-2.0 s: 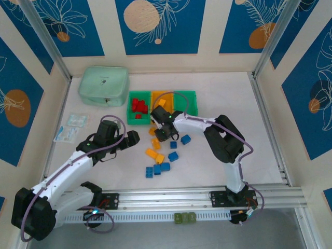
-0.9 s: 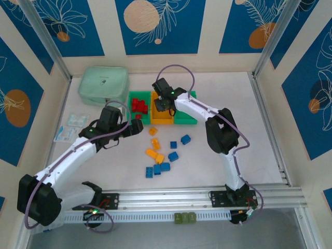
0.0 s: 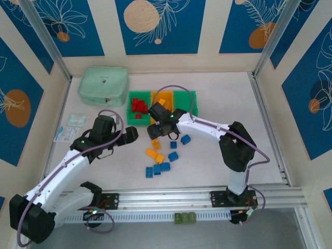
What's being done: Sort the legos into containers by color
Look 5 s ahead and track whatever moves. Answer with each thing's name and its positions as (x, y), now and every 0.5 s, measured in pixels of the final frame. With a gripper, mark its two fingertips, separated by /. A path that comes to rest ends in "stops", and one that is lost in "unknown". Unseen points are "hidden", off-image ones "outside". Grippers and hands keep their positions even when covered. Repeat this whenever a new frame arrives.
robot's left gripper: (118, 138)/(135, 133) (115, 145)/(131, 139) (115, 145)/(131, 139) (115, 143)/(131, 137) (113, 140)/(130, 134) (117, 135)/(134, 130) (119, 131)/(135, 126) (116, 140)/(133, 135) (115, 145)/(131, 139) (115, 145)/(131, 140) (117, 142)/(133, 136)
robot's right gripper: (154, 133)/(167, 127) (152, 139)/(164, 134) (149, 133)/(158, 129) (150, 132)/(156, 129) (150, 128)/(156, 125) (158, 107)/(166, 105) (156, 111)/(167, 108) (152, 133)/(164, 129) (152, 142)/(164, 139) (154, 144)/(160, 142) (154, 130)/(159, 129)

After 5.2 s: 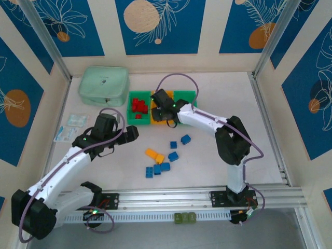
long yellow lego brick: (151, 154) (151, 154) (151, 154) (151, 154) hidden hidden hidden hidden hidden hidden (157, 103)
robot's left gripper: (118, 137)/(135, 132) (121, 132)/(138, 127) (119, 132)/(135, 127) (113, 146)/(130, 141) (111, 154)/(127, 147) (111, 154)/(127, 147) (113, 149)/(129, 142) (118, 136)/(134, 129) (121, 131)/(136, 125) (118, 136)/(133, 130) (116, 148)/(131, 142)
robot's right gripper: (157, 115)/(163, 113) (155, 102)/(164, 100) (152, 113)/(162, 110) (151, 146)/(161, 140) (148, 157)/(157, 149) (151, 154)/(157, 149) (152, 143)/(157, 139) (157, 104)/(163, 102) (155, 102)/(164, 98) (156, 123)/(167, 118) (158, 148)/(171, 145)

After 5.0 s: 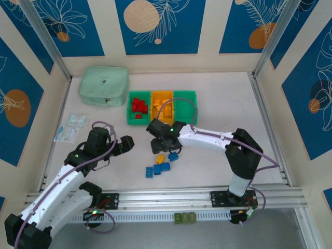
yellow lego brick: (160, 159) (160, 159) (158, 160) (159, 153) (161, 134) hidden (163, 108) stops
robot's left gripper: (116, 148)/(131, 141) (115, 150)/(131, 143) (114, 150)/(129, 143) (113, 151)/(128, 144) (116, 144)/(131, 138) (121, 133)/(137, 127) (123, 128)/(139, 123) (126, 126)/(142, 121) (131, 135)/(147, 131) (135, 136)/(150, 133) (138, 136)/(153, 132)
robot's right gripper: (158, 148)/(171, 145) (157, 157)/(169, 154) (153, 158)/(163, 155) (154, 157)/(160, 155) (155, 137)/(161, 135) (159, 104)/(164, 103) (159, 99)/(168, 97) (163, 105)/(173, 103) (177, 125)/(189, 123) (184, 137)/(198, 136) (181, 137)/(194, 138)

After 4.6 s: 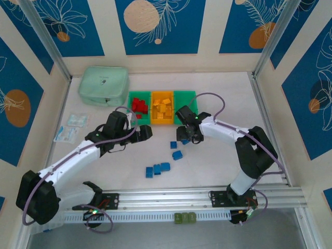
blue lego brick: (186, 139) (186, 139) (186, 141) (185, 127) (184, 114) (182, 107) stops
small blue lego brick: (173, 145) (173, 145) (173, 145) (173, 145) (173, 145) (173, 145) (173, 145) (173, 145) (173, 145) (178, 136) (184, 119)
robot's left gripper: (136, 137)/(151, 133) (138, 136)/(153, 132) (137, 135)/(152, 132) (138, 131)/(154, 128) (143, 124)/(158, 121) (142, 124)/(157, 122) (135, 136)/(150, 133) (134, 140)/(148, 135) (134, 140)/(149, 135) (134, 140)/(149, 135) (137, 132)/(152, 128)
robot's right gripper: (182, 137)/(196, 137) (182, 137)/(193, 138) (183, 139)/(192, 139) (184, 123)/(192, 124) (181, 103)/(190, 103) (178, 105)/(190, 104) (170, 131)/(183, 129) (169, 141)/(180, 140) (170, 143)/(177, 142) (173, 135)/(179, 134) (184, 112)/(189, 112)

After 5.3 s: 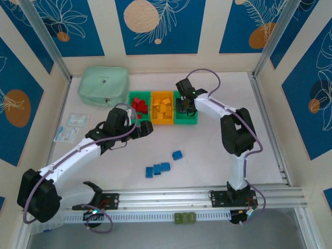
blue lego brick: (177, 155) (177, 155) (177, 155) (177, 155) hidden hidden hidden hidden (187, 102) hidden hidden
robot's left gripper: (137, 132)/(152, 128) (137, 130)/(151, 125) (137, 136)/(151, 132) (138, 147)/(152, 142) (138, 148)/(152, 142) (139, 145)/(153, 139) (141, 133)/(155, 130) (144, 127)/(160, 124) (143, 126)/(158, 123) (139, 124)/(154, 120) (131, 137)/(146, 134)
robot's right gripper: (181, 108)/(187, 108) (181, 106)/(190, 106) (182, 125)/(192, 124) (175, 150)/(187, 147) (173, 158)/(186, 154) (177, 155)/(185, 153) (182, 135)/(190, 135) (187, 104)/(195, 104) (185, 99)/(195, 99) (180, 108)/(191, 107) (170, 139)/(181, 135)

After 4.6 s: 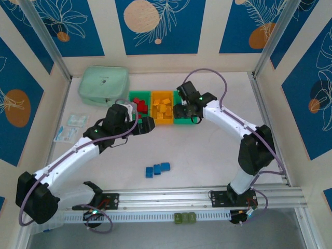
blue lego brick: (165, 167) (165, 167) (165, 167) (165, 167) (167, 166) (170, 165) hidden hidden hidden (186, 107) (186, 107)
robot's left gripper: (137, 126)/(153, 123) (129, 140)/(145, 137) (126, 145)/(142, 142) (125, 146)/(141, 142) (125, 147)/(141, 142) (126, 147)/(142, 143) (127, 143)/(143, 139) (136, 130)/(151, 127) (137, 129)/(152, 125) (136, 128)/(151, 124) (131, 126)/(147, 123)
robot's right gripper: (178, 114)/(189, 112) (168, 145)/(180, 140) (165, 163)/(178, 159) (162, 167)/(175, 164) (162, 166)/(173, 163) (169, 165)/(178, 164) (176, 150)/(184, 149) (185, 109)/(193, 110) (186, 102)/(194, 102) (184, 102)/(194, 102) (175, 108)/(186, 106)

